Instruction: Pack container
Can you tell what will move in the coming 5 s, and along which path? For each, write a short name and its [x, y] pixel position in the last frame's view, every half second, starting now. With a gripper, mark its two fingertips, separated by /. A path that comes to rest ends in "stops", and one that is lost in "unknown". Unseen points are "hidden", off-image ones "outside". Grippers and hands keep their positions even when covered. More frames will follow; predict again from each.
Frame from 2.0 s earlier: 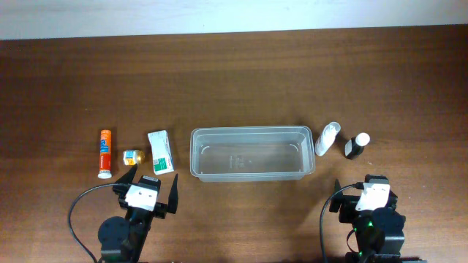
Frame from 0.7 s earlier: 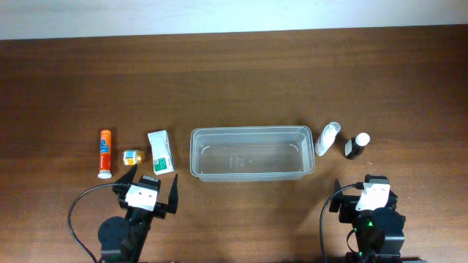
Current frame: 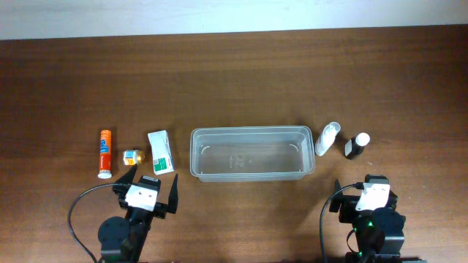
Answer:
orange tube with white cap: [105, 154] [105, 154] [105, 154] [105, 154] [105, 154] [105, 154] [104, 153] [120, 124] [218, 113] [257, 140] hidden
robot's left gripper: [138, 166]/[175, 175] [108, 160]/[150, 160] [63, 116]/[107, 107] [81, 136]/[119, 129] [87, 150]/[118, 144] [98, 150]/[119, 147] [107, 151]/[113, 150] [107, 108]/[114, 108] [231, 108]/[234, 116] [265, 133]/[265, 141] [278, 146]/[277, 154]

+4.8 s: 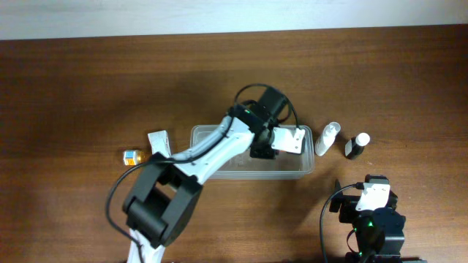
small jar with gold lid: [133, 157] [133, 157] [133, 157] [133, 157] [133, 157] [133, 157] [133, 157] [133, 159] hidden hidden [235, 147]
robot's left gripper: [276, 141]/[275, 149] [279, 139]/[278, 157] [269, 139]/[275, 170] [187, 84]/[216, 112] [111, 122]/[145, 118] [123, 152]/[146, 147] [122, 162]/[148, 157] [128, 160]/[144, 158] [161, 117]/[179, 120] [227, 133]/[244, 134] [229, 146]/[246, 145]

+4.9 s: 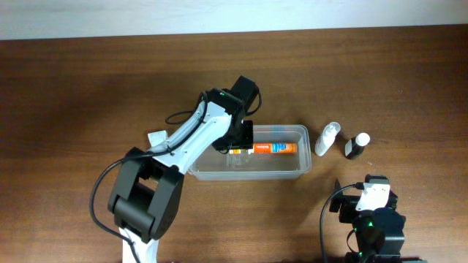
white and green box: [161, 152] [161, 152] [161, 152] [161, 152] [161, 152] [161, 152] [160, 152] [156, 153] [184, 133] [216, 136] [226, 156]
robot's left gripper: [230, 145]/[246, 145] [225, 142]/[241, 141] [226, 139]/[244, 139] [225, 142]/[244, 141] [183, 111]/[224, 112] [140, 140]/[175, 132] [151, 156]/[177, 151] [149, 154]/[162, 150] [156, 127]/[168, 127] [217, 132]/[221, 143] [222, 144]/[222, 162]

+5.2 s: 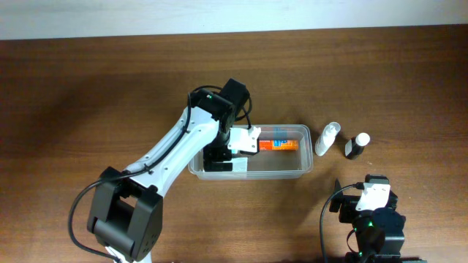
white bottle with clear cap: [327, 139] [327, 139] [327, 139] [327, 139] [327, 139] [327, 139] [328, 140] [340, 122] [295, 146] [296, 152] [296, 157]
robot's left gripper: [220, 135]/[220, 169] [175, 75]/[205, 103] [94, 87]/[138, 89] stops
robot's right gripper: [337, 181]/[375, 184] [337, 181]/[375, 184] [332, 174]/[370, 175] [345, 144]/[388, 144] [326, 115]/[347, 121] [317, 131]/[337, 137] [328, 132]/[335, 134] [339, 120]/[345, 121] [294, 143]/[299, 143] [294, 155]/[299, 156] [293, 152]/[298, 153]

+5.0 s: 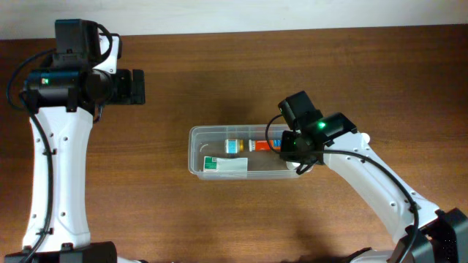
dark bottle with white cap: [356, 146] hidden [356, 146] [356, 146] [357, 147] [350, 151] [302, 146] [273, 146] [271, 154] [269, 159] [269, 159]
robot's right gripper: [293, 152]/[298, 153] [288, 131]/[320, 135] [353, 124]/[385, 138] [353, 135]/[372, 144] [355, 138]/[364, 142] [361, 134]/[364, 136] [312, 128]/[316, 128] [270, 144]/[274, 145] [264, 150]/[277, 152] [266, 126]/[299, 128] [301, 125]/[347, 114]

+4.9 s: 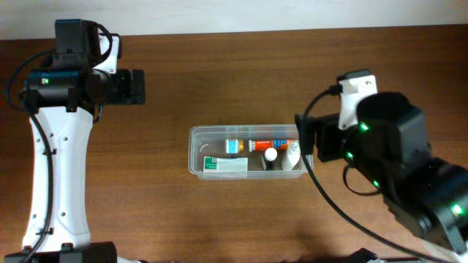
robot's left gripper: [96, 88]/[140, 89] [96, 88]/[140, 89] [97, 88]/[140, 89] [96, 88]/[140, 89] [96, 88]/[140, 89] [96, 88]/[140, 89] [98, 117]/[142, 117] [116, 174]/[157, 175] [126, 181]/[164, 183] stops
robot's right gripper: [299, 117]/[345, 107] [334, 135]/[387, 121] [348, 147]/[393, 145] [328, 176]/[365, 174] stops

